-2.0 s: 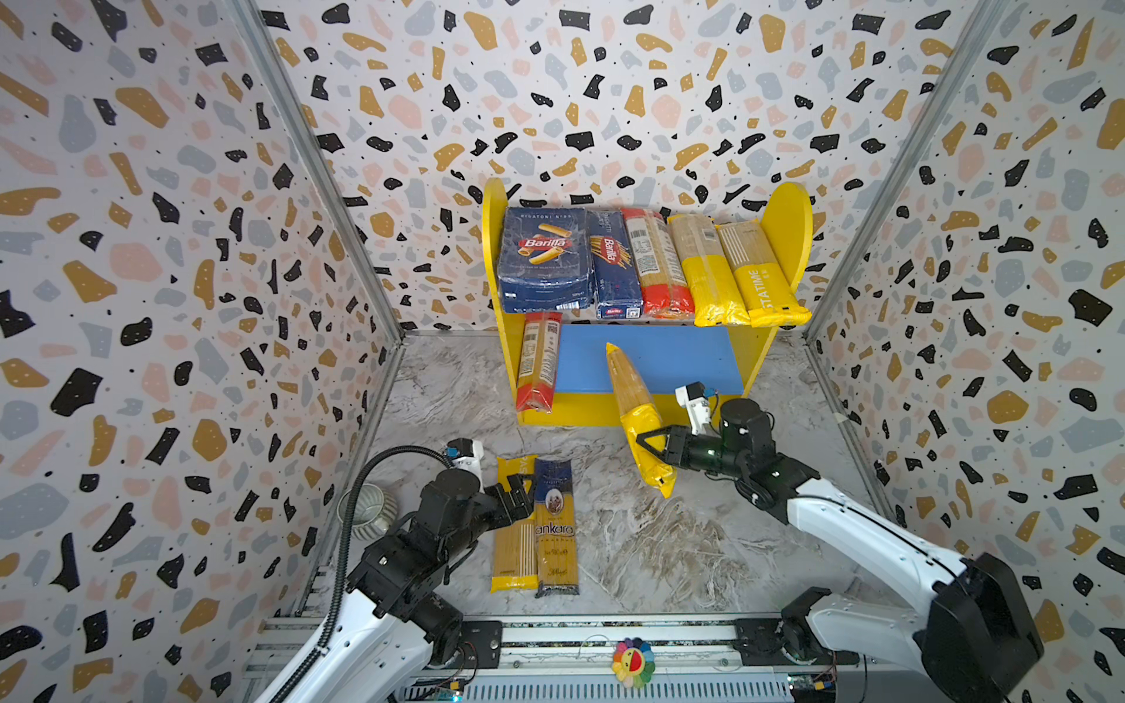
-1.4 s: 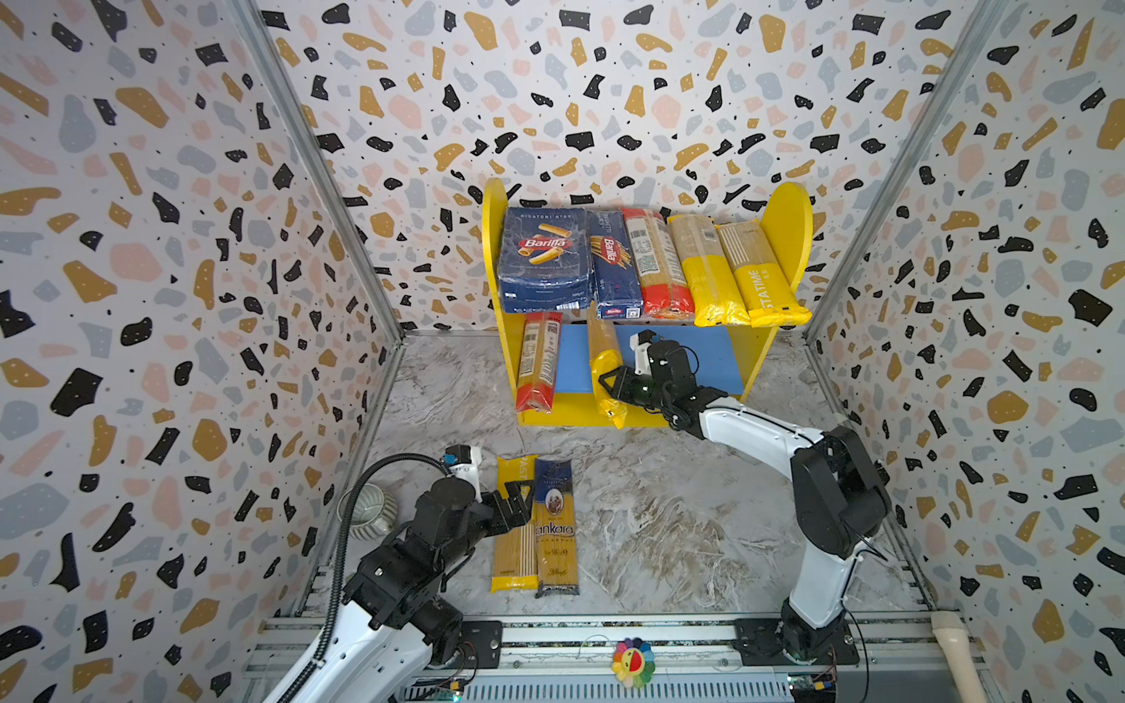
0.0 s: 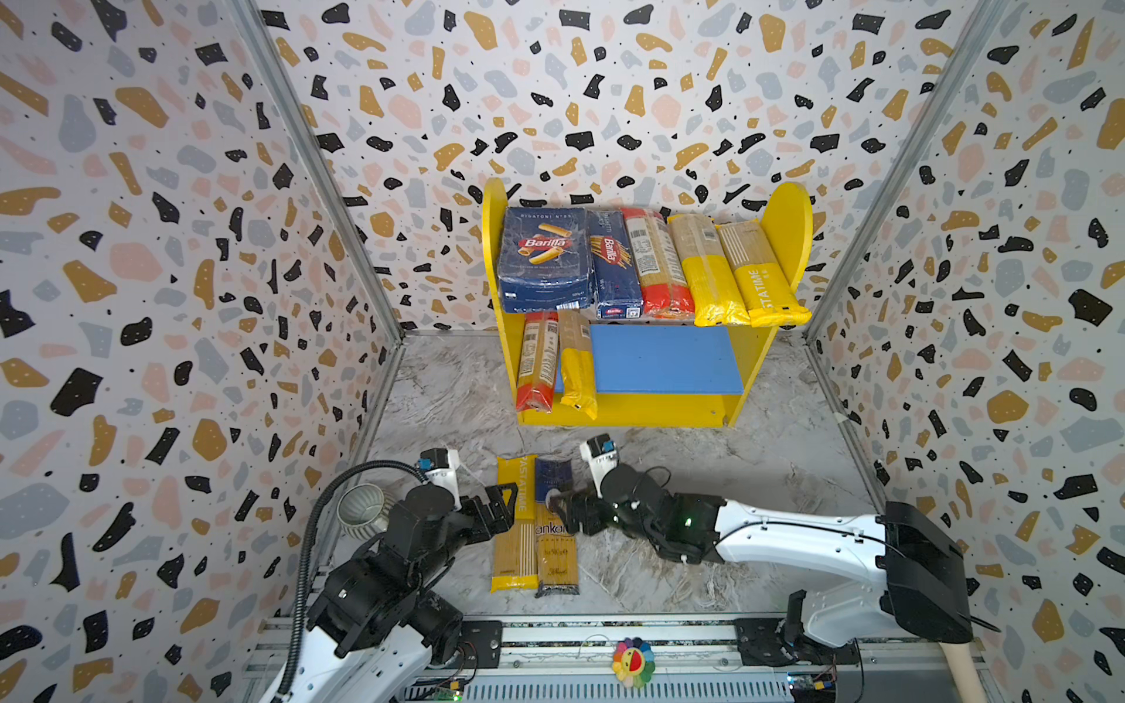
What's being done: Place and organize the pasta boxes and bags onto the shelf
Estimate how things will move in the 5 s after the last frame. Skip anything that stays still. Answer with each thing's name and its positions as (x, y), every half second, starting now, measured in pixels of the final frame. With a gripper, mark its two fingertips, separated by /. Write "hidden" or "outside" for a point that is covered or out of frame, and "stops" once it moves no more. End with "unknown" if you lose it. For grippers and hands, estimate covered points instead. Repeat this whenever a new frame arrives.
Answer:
blue and yellow spaghetti bag: (556, 525) (556, 525) (552, 524) (559, 520) (618, 540) (664, 528) (673, 534) (673, 510) (677, 453) (657, 416) (636, 379)
robot's left gripper: (472, 498)/(516, 487) (455, 513)/(503, 507) (449, 529)/(495, 528) (463, 526)/(507, 526) (482, 512)/(526, 510) (508, 499)/(550, 494) (533, 494)/(576, 494) (547, 496)/(591, 501) (528, 496)/(573, 501) (522, 495)/(568, 500) (518, 493)/(564, 497)
robot's right gripper: (554, 497)/(589, 484) (546, 563)/(583, 544) (532, 552)/(570, 534) (562, 542)/(574, 538) (625, 560)/(634, 558) (665, 544)/(672, 546) (674, 549)/(681, 552) (676, 526)/(682, 528) (677, 469)/(683, 473) (659, 398)/(665, 401) (638, 366)/(645, 370)

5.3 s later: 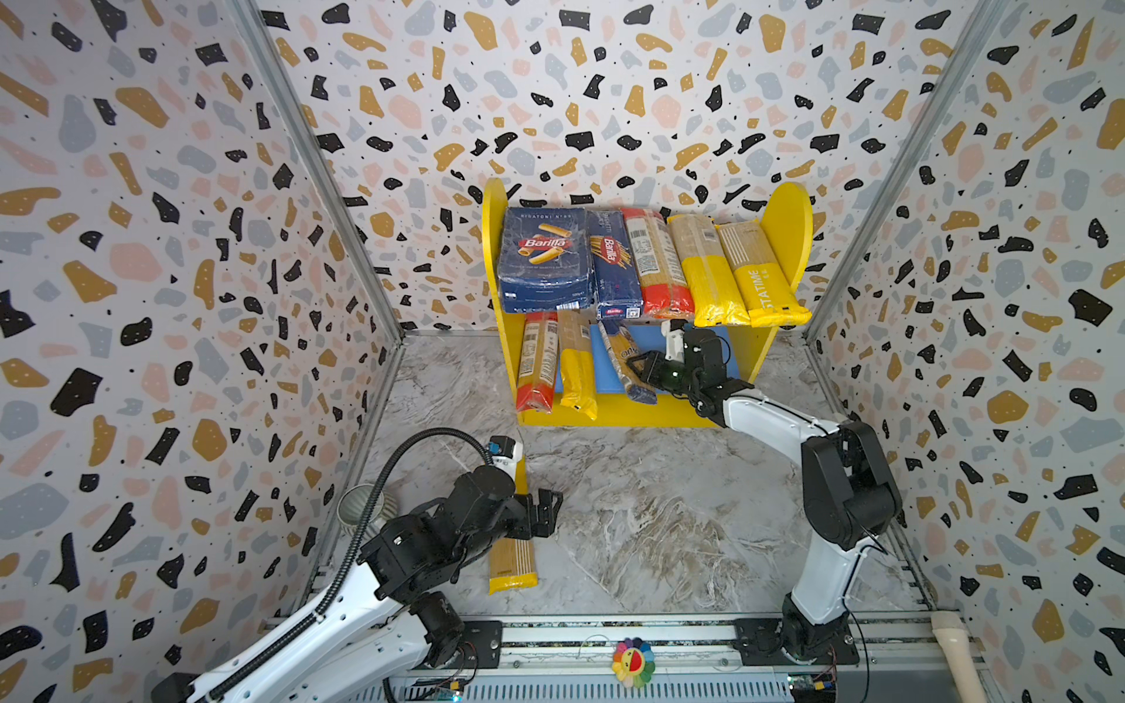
yellow spaghetti bag: (510, 522) (510, 522) (510, 522) (510, 522) (510, 522) (510, 522) (510, 522) (508, 521) (523, 525) (580, 531) (653, 504)
robot's left gripper: (515, 493)/(561, 497) (501, 496)/(548, 499) (486, 502)/(535, 502) (456, 512)/(502, 503) (416, 524)/(456, 509) (409, 531)/(451, 516) (403, 533)/(445, 519) (399, 533)/(442, 521) (404, 531)/(449, 519) (437, 516)/(485, 503) (497, 492)/(544, 485)
robot's right gripper: (626, 360)/(633, 363) (605, 353)/(618, 358) (621, 364)/(641, 369) (602, 448)/(628, 441) (546, 552)/(578, 529) (514, 560)/(555, 534) (490, 561)/(533, 534) (493, 559)/(529, 536) (535, 555)/(547, 549) (595, 575)/(605, 569) (675, 528)/(684, 526)

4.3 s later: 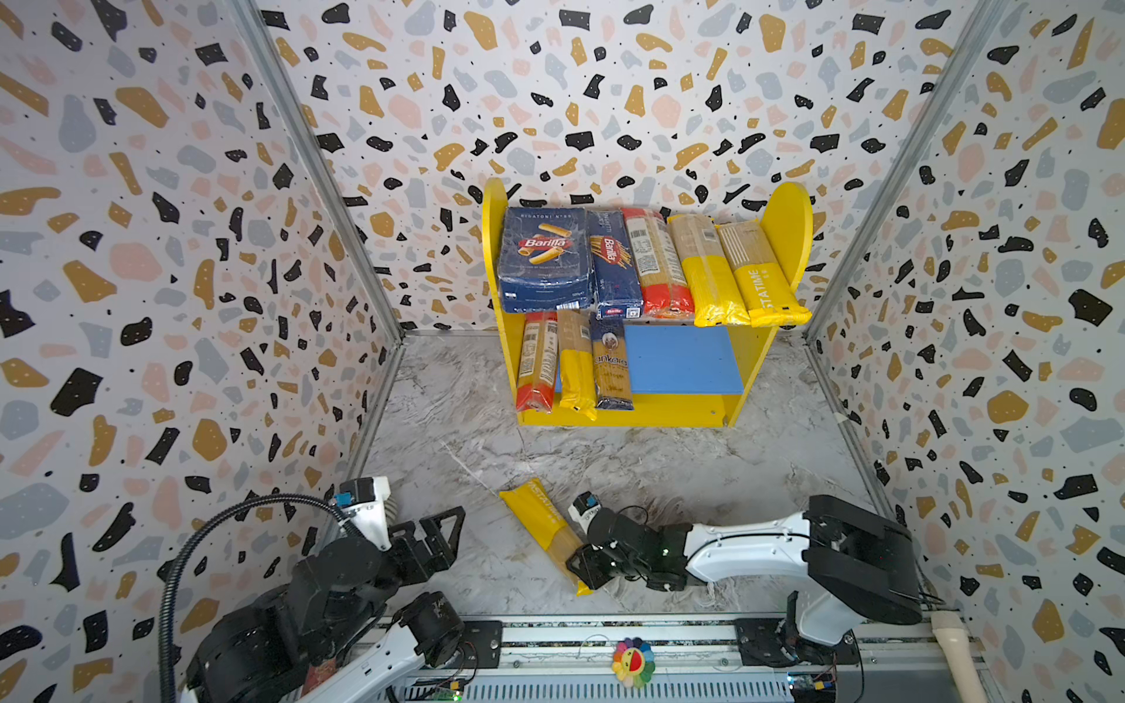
yellow spaghetti bag: (550, 534) (626, 527) (693, 469) (693, 409) (681, 365) (667, 355) stops
robot's left gripper: (419, 522)/(465, 509) (477, 503)/(524, 493) (509, 482)/(557, 477) (509, 475)/(556, 472) (503, 475)/(551, 473) (501, 472)/(551, 471) (500, 472)/(549, 470) (483, 456)/(536, 451) (478, 448)/(531, 447) (433, 466)/(485, 453) (415, 470)/(463, 452)
robot's right gripper: (567, 566)/(578, 560) (643, 557)/(652, 553) (698, 501)/(709, 501) (693, 439)/(705, 440) (682, 392)/(694, 393) (666, 378)/(677, 380) (651, 363)/(678, 368) (678, 382)/(717, 384) (714, 454)/(758, 451) (724, 447)/(771, 445) (747, 445)/(794, 450)

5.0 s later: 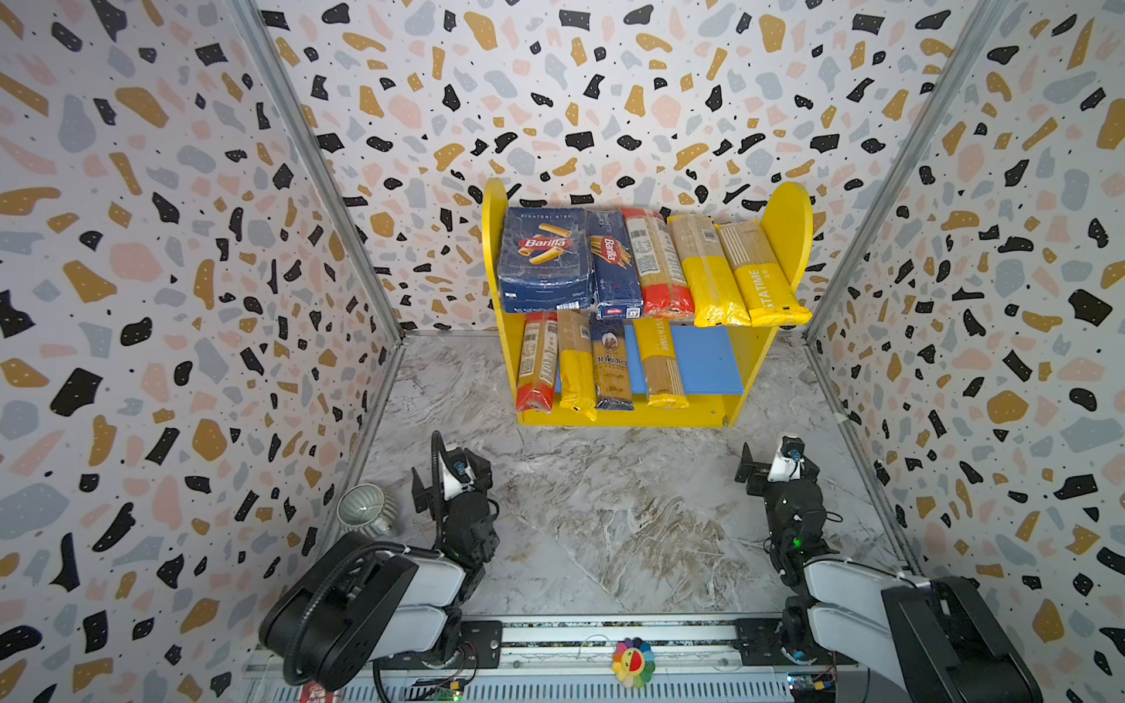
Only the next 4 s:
robot's left gripper: (415, 470)/(463, 452) (417, 454)/(465, 438) (421, 444)/(468, 430) (432, 438)/(479, 430) stops
robot's right gripper: (747, 445)/(794, 450) (737, 441)/(782, 442) (735, 431)/(780, 430) (730, 433)/(773, 430) stops

